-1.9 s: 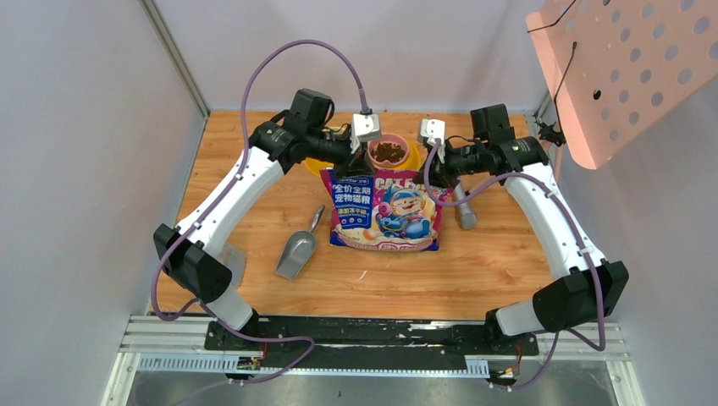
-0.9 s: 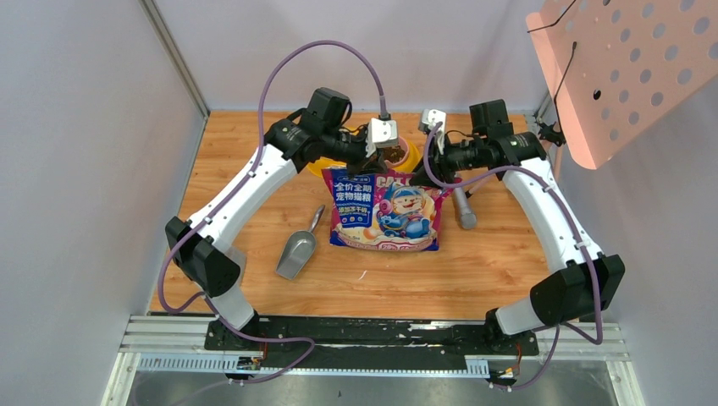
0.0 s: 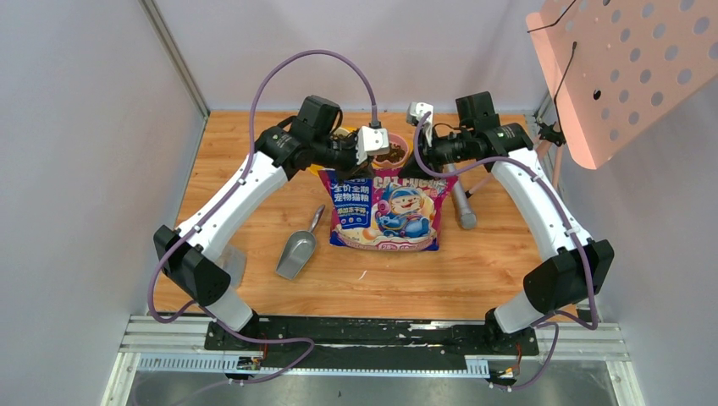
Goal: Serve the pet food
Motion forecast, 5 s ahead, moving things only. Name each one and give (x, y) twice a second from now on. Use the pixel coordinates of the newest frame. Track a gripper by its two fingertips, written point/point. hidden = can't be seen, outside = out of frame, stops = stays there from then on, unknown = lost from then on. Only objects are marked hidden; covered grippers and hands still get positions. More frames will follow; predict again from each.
robot's left gripper: (374, 176)/(374, 176) (374, 177)/(374, 177) (374, 177)/(374, 177) (373, 176)/(373, 176) (371, 176)/(371, 176) (342, 175)/(343, 182) (339, 178)/(339, 178) (335, 174)/(336, 181) (330, 176)/(330, 176) (333, 178)/(334, 183) (310, 179)/(318, 196)
robot's right gripper: (399, 175)/(400, 173) (406, 178)/(408, 170) (423, 176)/(423, 175) (430, 176)/(430, 175) (433, 176)/(433, 175) (434, 175)/(434, 174) (419, 178)/(423, 163) (368, 177)/(368, 167) (367, 173)/(367, 172) (356, 183)/(356, 172) (336, 183)/(336, 174)

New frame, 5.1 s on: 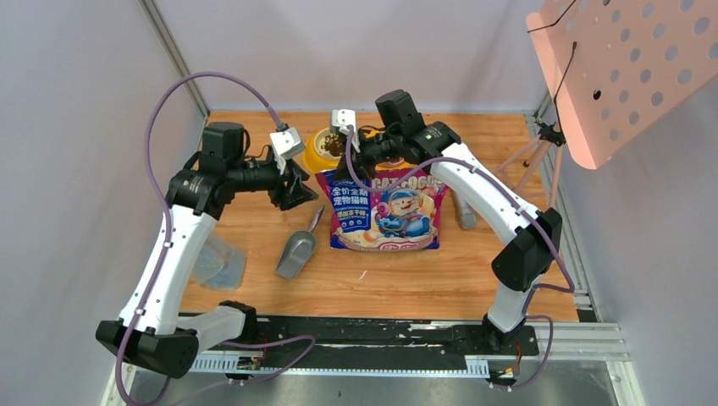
robot's left gripper: (310, 178)/(317, 195) (316, 178)/(321, 192) (334, 179)/(335, 180) (335, 176)/(335, 176) (334, 176)/(334, 178) (348, 176)/(348, 176) (345, 170)/(345, 170) (363, 171)/(364, 181) (396, 178)/(396, 178) (397, 142)/(397, 167) (393, 172)/(393, 172)
robot's right gripper: (333, 178)/(333, 177) (332, 175)/(332, 175) (371, 177)/(372, 168) (410, 172)/(410, 171) (432, 172)/(432, 171) (432, 170)/(432, 169) (447, 170)/(448, 165) (448, 171)/(448, 170) (449, 172)/(449, 172) (448, 173)/(449, 172) (436, 171)/(438, 160)

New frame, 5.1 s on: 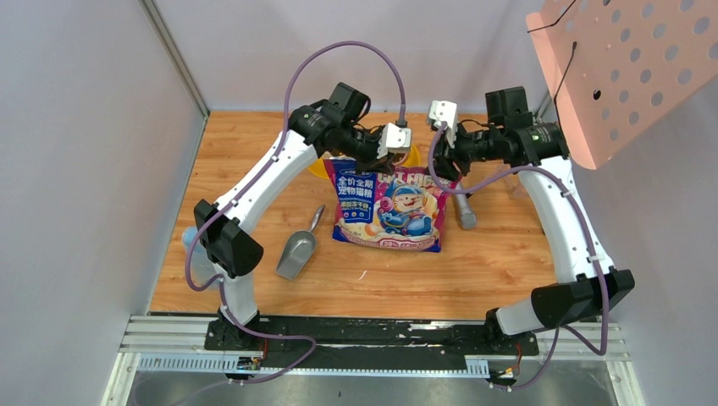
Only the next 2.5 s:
robot's left gripper: (393, 173)/(393, 173) (392, 172)/(392, 172) (388, 170)/(388, 170) (386, 168)/(386, 168) (385, 167)/(385, 167) (328, 89)/(352, 116)
robot's right gripper: (424, 172)/(428, 158) (402, 177)/(403, 168) (414, 170)/(415, 167) (447, 171)/(447, 170) (458, 166)/(459, 165) (453, 148)/(481, 119)

